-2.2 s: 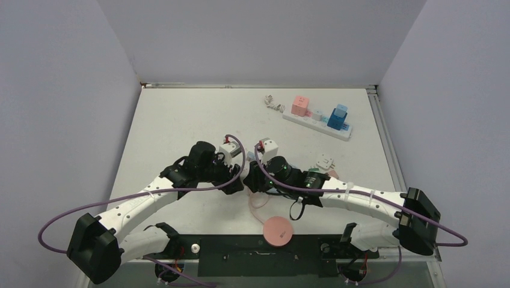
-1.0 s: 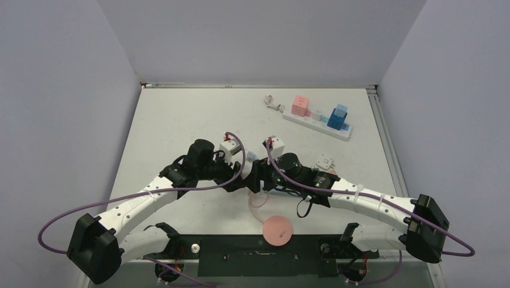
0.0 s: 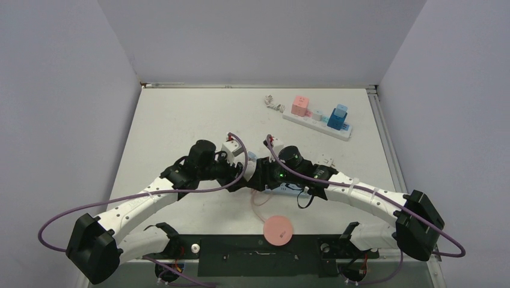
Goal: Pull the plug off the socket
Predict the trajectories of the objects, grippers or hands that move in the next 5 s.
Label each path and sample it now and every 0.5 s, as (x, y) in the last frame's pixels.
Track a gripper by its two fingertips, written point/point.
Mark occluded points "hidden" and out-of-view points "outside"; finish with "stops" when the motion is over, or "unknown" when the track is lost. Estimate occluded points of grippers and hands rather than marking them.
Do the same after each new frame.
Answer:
robot's right gripper: (248, 185)/(256, 181) (250, 183)/(256, 181) (249, 183)/(256, 179) (252, 183)/(258, 179) (253, 183)/(259, 179) (254, 186)/(259, 183) (258, 180)/(272, 175) (256, 183)/(266, 181) (254, 182)/(262, 182) (255, 183)/(260, 183) (250, 186)/(256, 185)

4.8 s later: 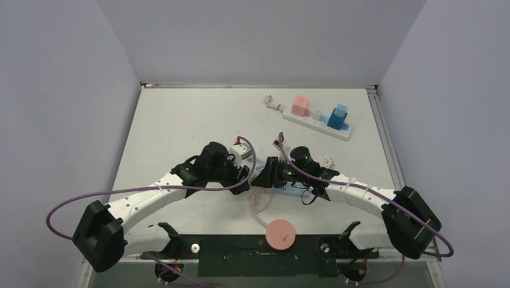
robot's right gripper: (252, 184)/(257, 184) (250, 186)/(256, 185) (259, 181)/(264, 181) (251, 187)/(258, 184) (260, 184)/(265, 184) (256, 187)/(261, 187) (257, 186)/(263, 187) (258, 188)/(264, 188) (260, 189)/(265, 188) (260, 186)/(266, 186) (268, 190)/(270, 190)

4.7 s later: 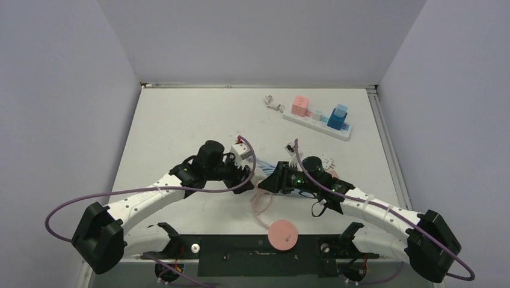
robot's right gripper: (260, 185)/(265, 185) (266, 190)/(270, 190) (256, 190)/(266, 190) (254, 190)/(259, 190) (253, 189)/(259, 189) (253, 192)/(258, 189) (252, 192)/(258, 191) (257, 187)/(263, 186) (258, 186)/(263, 186) (260, 185)/(265, 184) (261, 183)/(265, 183)

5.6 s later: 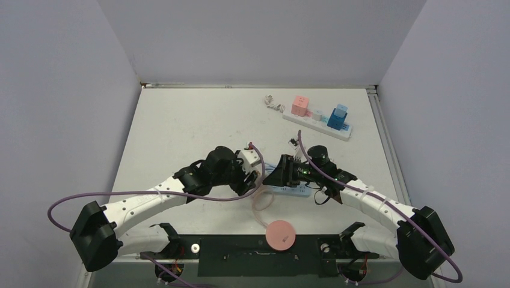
white cube socket: (257, 175) (254, 178) (253, 180) (252, 180) (250, 178) (249, 179) (249, 180) (246, 177) (246, 175) (248, 173) (249, 170)
robot's left gripper: (247, 172)/(255, 184) (243, 176)/(250, 187) (244, 177)/(251, 189) (242, 177)/(248, 189) (237, 177)/(245, 188) (240, 178)/(247, 188) (239, 176)/(247, 186) (235, 174)/(244, 184) (236, 177)/(245, 186) (238, 175)/(247, 184) (241, 172)/(250, 181)
robot's right gripper: (264, 182)/(271, 182) (261, 185)/(270, 186) (254, 188)/(262, 189) (252, 191)/(256, 190) (248, 190)/(255, 188) (252, 192)/(258, 188) (250, 186)/(256, 187) (247, 185)/(254, 185) (248, 189)/(256, 186) (251, 186)/(258, 185) (255, 183)/(263, 183)

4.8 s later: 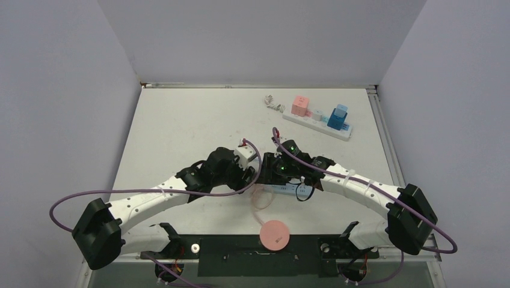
pink corded plug: hidden (248, 177) (249, 179) (246, 175) (230, 178) hidden hidden hidden (258, 163) stops
white cube socket: (251, 171) (244, 169) (241, 173) hidden (224, 177) hidden hidden (238, 177) (246, 165) stops
robot's left gripper: (241, 172)/(250, 181) (231, 166)/(242, 174) (230, 176)/(243, 183) (228, 176)/(247, 183) (209, 164)/(228, 160) (194, 160)/(213, 153) (192, 160)/(212, 154) (202, 160)/(221, 157) (233, 172)/(246, 176) (238, 173)/(251, 176) (244, 170)/(253, 174)
robot's right gripper: (255, 183)/(262, 183) (255, 192)/(256, 192) (257, 183)/(268, 183) (258, 180)/(274, 180) (241, 172)/(258, 174) (216, 180)/(237, 178) (224, 176)/(238, 174) (234, 177)/(243, 174) (257, 163)/(265, 160) (254, 165)/(262, 160) (252, 168)/(260, 163)

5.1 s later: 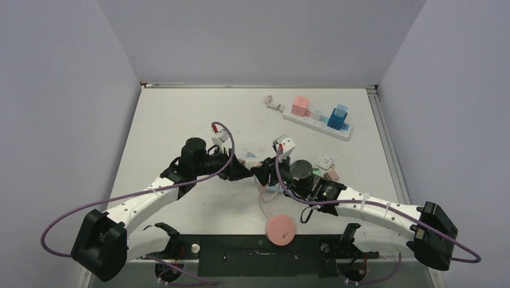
round pink socket: (280, 230) (279, 228) (280, 231) (285, 230) (276, 208) (270, 203) stops
pink corded plug: (255, 165) hidden hidden hidden hidden (240, 154) (231, 160) stops
white cube socket: (245, 165) (242, 163) (240, 165) hidden hidden (215, 167) (211, 165) stops
white power strip with pink and blue cubes: (317, 123) (317, 123) (317, 123) (317, 123) (317, 123) (317, 123) (317, 123) (317, 123) (313, 125) (290, 133) (285, 134)
small white adapter: (324, 162) (324, 162) (324, 162) (324, 162) hidden hidden (324, 162) (324, 162) (323, 164) (319, 171) (319, 173)
robot's left gripper: (246, 171)/(252, 173) (238, 167)/(248, 170) (233, 169)/(242, 172) (225, 170)/(235, 171) (216, 170)/(226, 168) (204, 168)/(223, 163) (174, 119)/(199, 116) (182, 131)/(205, 130) (186, 131)/(209, 131) (189, 132)/(212, 132) (208, 134)/(230, 137)
robot's right gripper: (252, 168)/(259, 163) (247, 166)/(256, 163) (249, 172)/(257, 170) (259, 170)/(268, 168) (251, 144)/(260, 143) (263, 127)/(285, 125) (348, 113)/(367, 124) (357, 115)/(366, 130) (341, 110)/(348, 120) (303, 140)/(314, 150) (299, 121)/(318, 127)

